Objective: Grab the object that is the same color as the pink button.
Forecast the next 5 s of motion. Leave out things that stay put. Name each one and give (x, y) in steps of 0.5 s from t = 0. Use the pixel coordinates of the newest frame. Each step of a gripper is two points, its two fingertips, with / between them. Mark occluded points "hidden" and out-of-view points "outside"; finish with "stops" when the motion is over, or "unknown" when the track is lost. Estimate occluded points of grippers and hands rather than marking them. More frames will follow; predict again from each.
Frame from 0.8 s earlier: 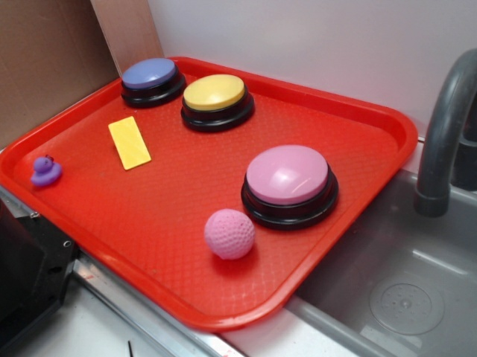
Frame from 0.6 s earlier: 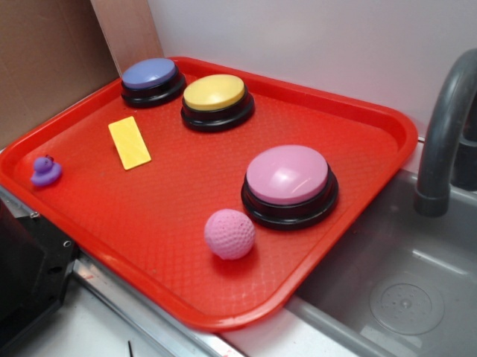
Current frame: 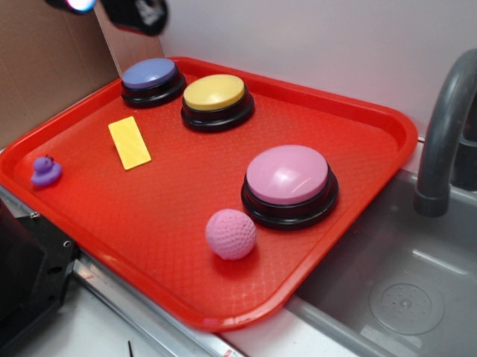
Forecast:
pink crocheted ball: (231, 234) (232, 234) (232, 234) (232, 234) (232, 234) (232, 234) (230, 233) (224, 225) (177, 184) (130, 144) (83, 103)
robot's right gripper: (88, 8)/(139, 23) (153, 112)/(211, 136) (187, 176)/(231, 206) (236, 197)/(269, 235) (214, 219)/(249, 255) (203, 226)/(235, 268) (219, 240)/(249, 285) (225, 240)/(247, 273) (203, 207)/(220, 229) (126, 140)/(143, 151) (75, 104)/(94, 109)

